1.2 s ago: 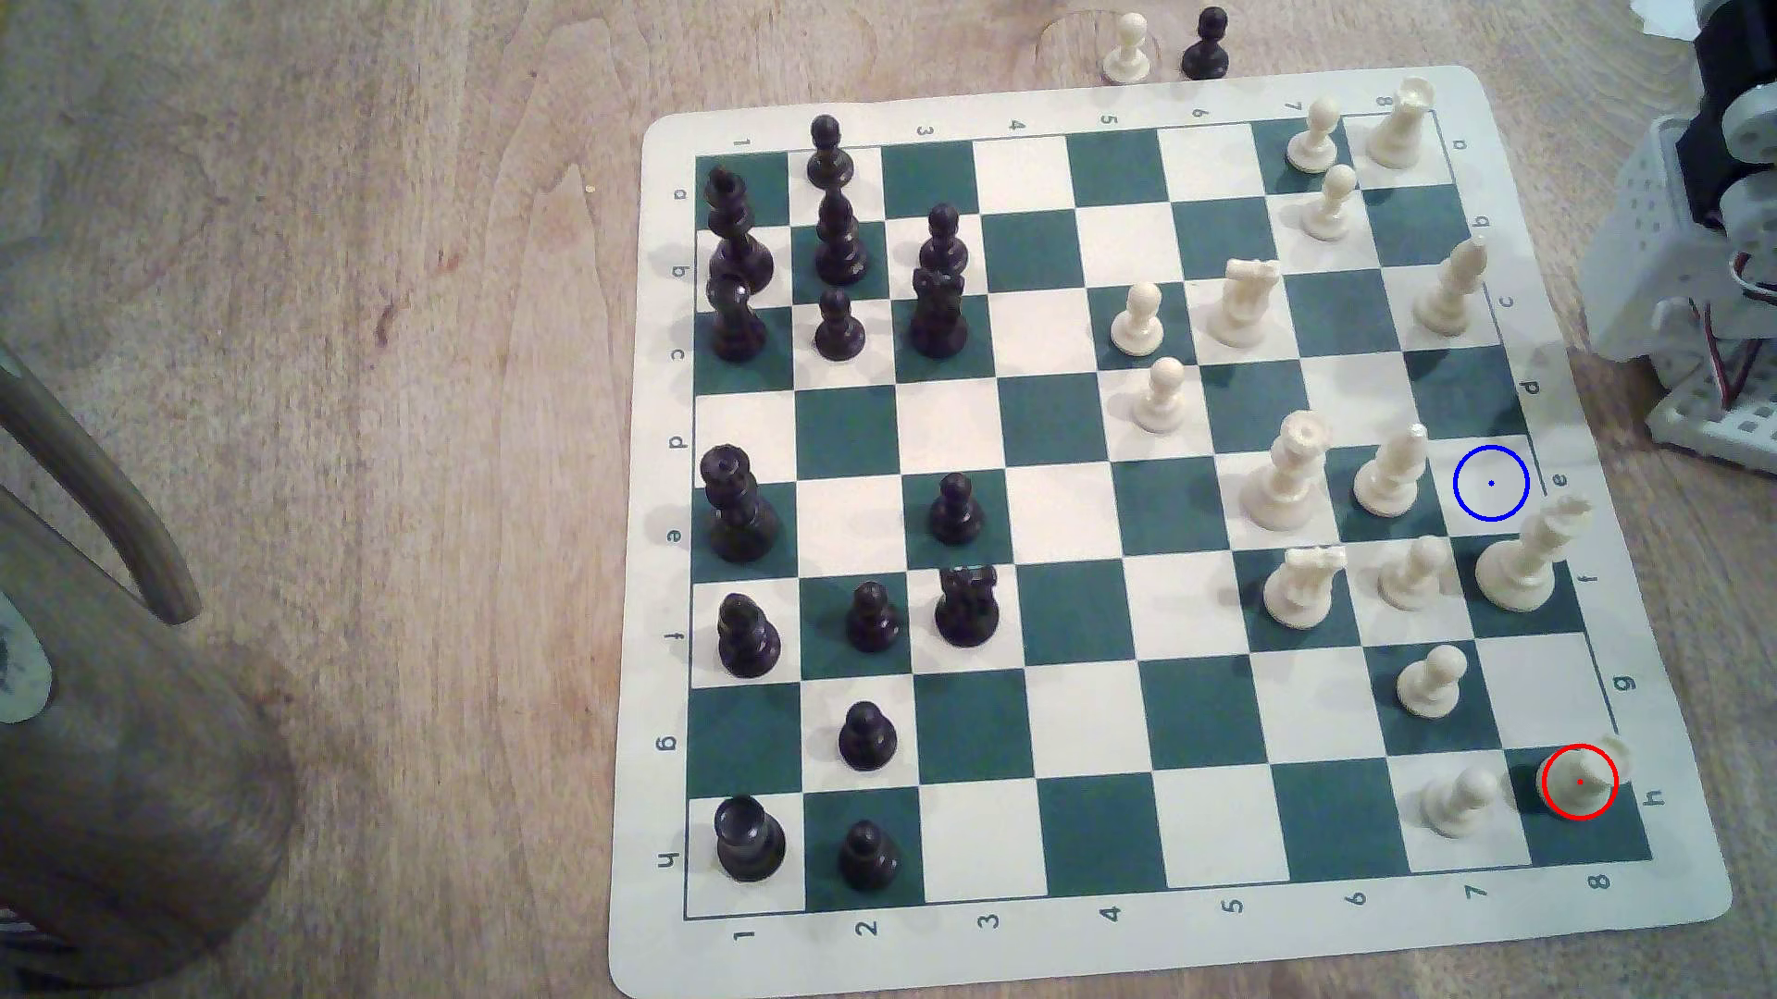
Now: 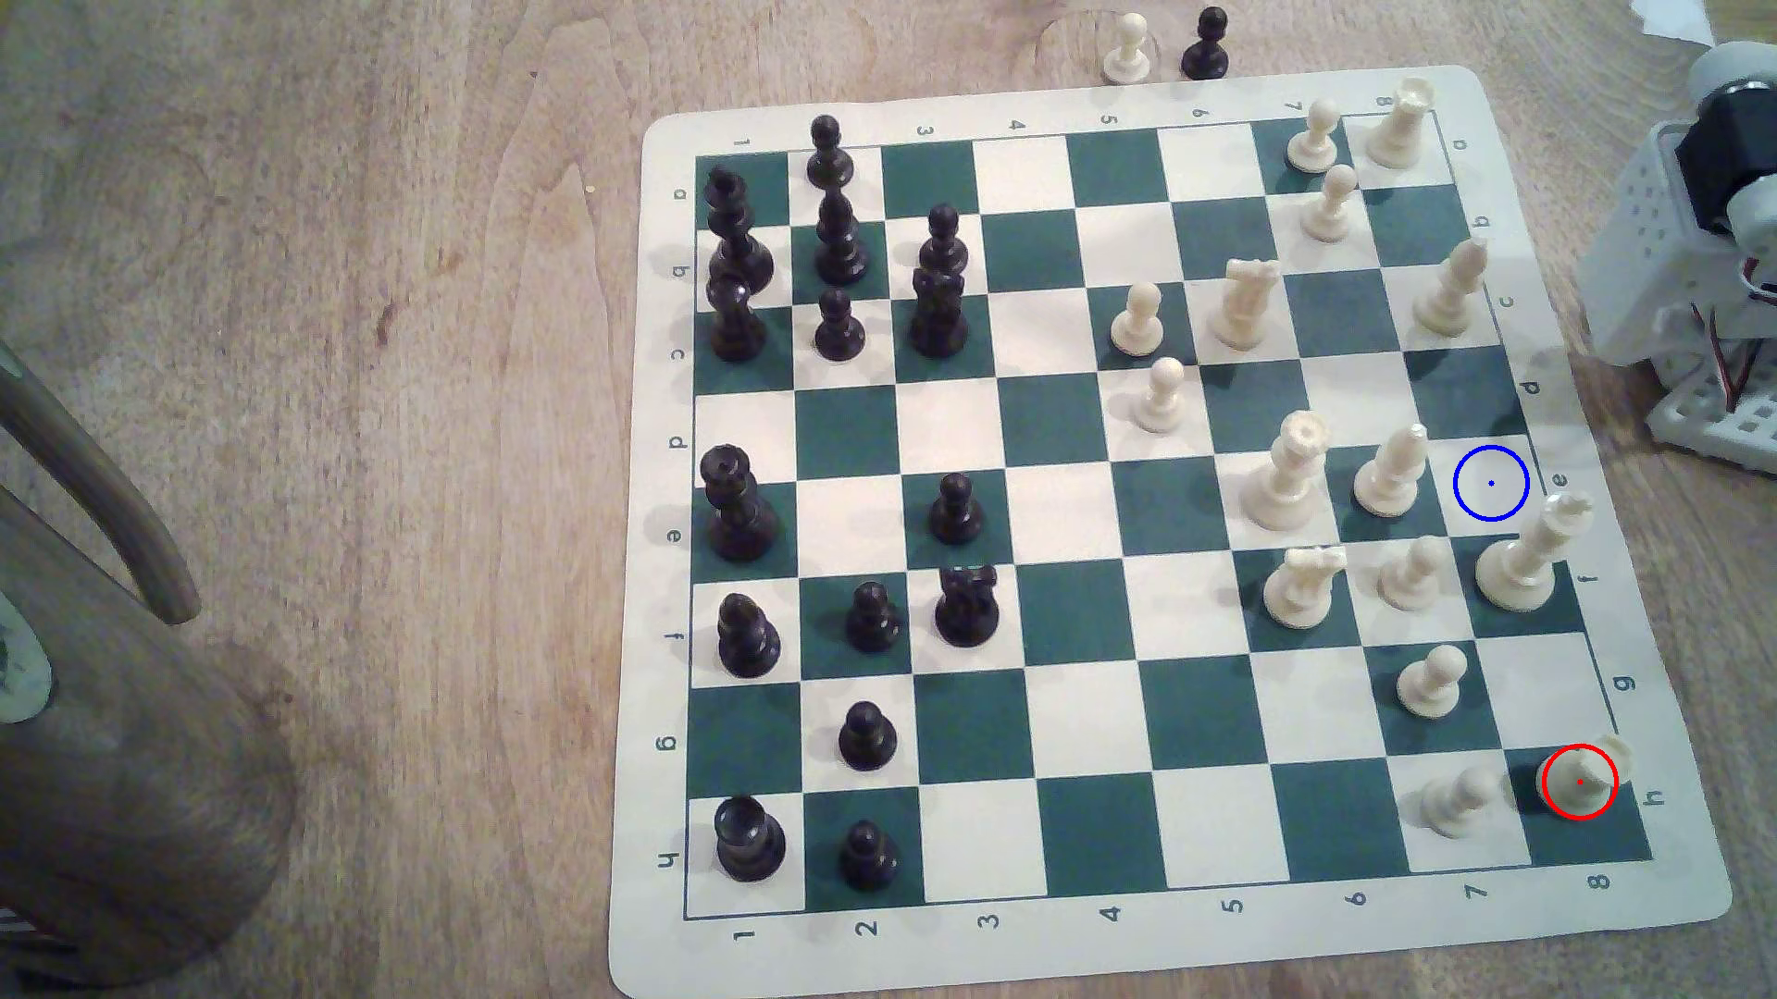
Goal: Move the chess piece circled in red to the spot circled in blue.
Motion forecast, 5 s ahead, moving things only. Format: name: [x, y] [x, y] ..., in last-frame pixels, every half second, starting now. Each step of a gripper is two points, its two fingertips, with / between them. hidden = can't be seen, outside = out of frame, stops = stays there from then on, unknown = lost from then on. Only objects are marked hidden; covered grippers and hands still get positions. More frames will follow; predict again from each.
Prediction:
white rook: [1585, 774] [1585, 774] [1585, 774] [1585, 774] [1585, 774] [1585, 774] [1585, 774] [1585, 773] [1584, 770] [1583, 767] [1570, 679]
gripper: outside [1635, 110]/[1635, 109] [1631, 525]/[1625, 520] [1625, 653]/[1557, 602] [1640, 701]/[1560, 644] [1637, 742]/[1564, 690] [1630, 770]/[1557, 718] [1616, 787]/[1543, 734] [1599, 783]/[1556, 750] [1602, 779]/[1584, 766] [1561, 679]/[1543, 663]

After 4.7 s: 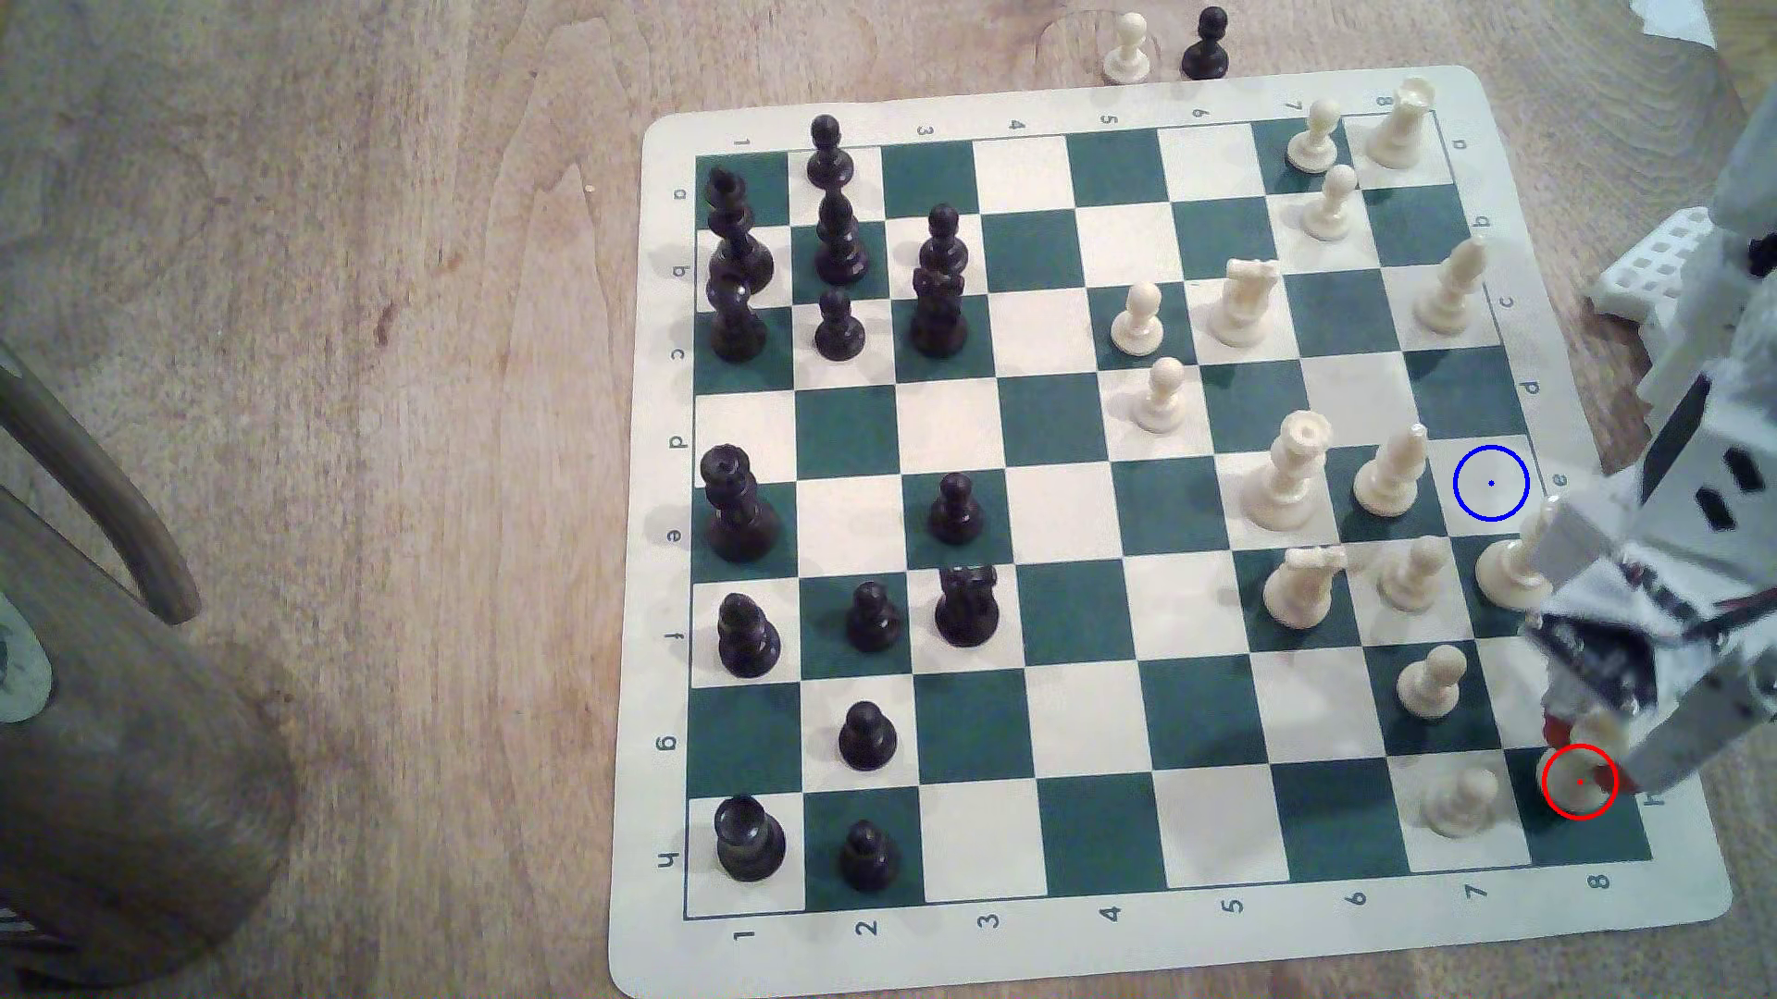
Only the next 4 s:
white rook: [1583, 766] [1562, 621] [1542, 476] [1526, 399] [1517, 426] [1508, 453] [1501, 468] stops
gripper: [1605, 779]/[1587, 765] [1521, 566]/[1505, 549] [1580, 413]/[1566, 398] [1555, 415]/[1543, 400] [1552, 454]/[1539, 439] [1538, 485]/[1526, 471] [1527, 492]/[1515, 478] [1518, 488]/[1506, 474] [1520, 488]/[1482, 443]

